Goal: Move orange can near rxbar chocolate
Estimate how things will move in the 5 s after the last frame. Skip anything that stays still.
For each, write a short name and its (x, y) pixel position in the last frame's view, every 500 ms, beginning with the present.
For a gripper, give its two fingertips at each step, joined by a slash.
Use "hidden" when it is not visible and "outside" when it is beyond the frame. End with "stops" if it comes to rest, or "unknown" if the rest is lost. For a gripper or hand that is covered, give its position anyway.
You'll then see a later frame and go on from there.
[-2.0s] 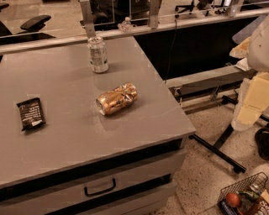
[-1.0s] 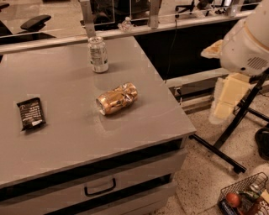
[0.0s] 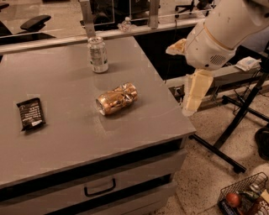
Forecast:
orange can: (117, 99) (117, 99) (117, 99) (117, 99) (117, 99) (117, 99) (117, 99) (116, 98) (117, 92) (113, 74) (103, 62)
robot gripper: (187, 114)/(166, 51) (178, 109)/(154, 48) (161, 102)/(133, 47) (149, 103)/(120, 54) (139, 107)/(113, 61) (130, 110)/(109, 68) (123, 112)/(107, 75) (116, 107)/(108, 86) (114, 97)/(108, 83) (108, 78)/(105, 63) (98, 65)/(98, 49)

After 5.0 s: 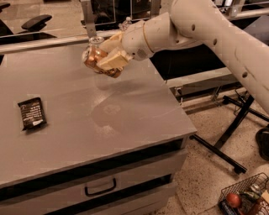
orange can: (103, 62) (91, 60) (81, 62) (59, 73) (43, 86) (40, 92) (40, 94) (41, 95) (40, 99) (41, 92) (59, 90)
robot gripper: (98, 65)/(98, 49) (87, 64)/(87, 46) (77, 65)/(79, 47) (56, 76)/(59, 58) (39, 88)/(43, 70) (35, 94)/(41, 77) (36, 95)/(43, 79) (37, 97)/(45, 81) (38, 102)/(47, 86) (38, 117)/(58, 79) (39, 121)/(63, 74)

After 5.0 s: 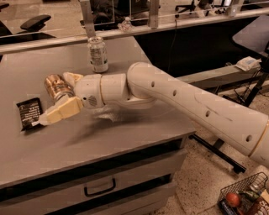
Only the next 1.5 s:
robot gripper: (39, 121)/(63, 74) (40, 120)/(64, 73) (55, 115)/(81, 65) (71, 110)/(98, 58)

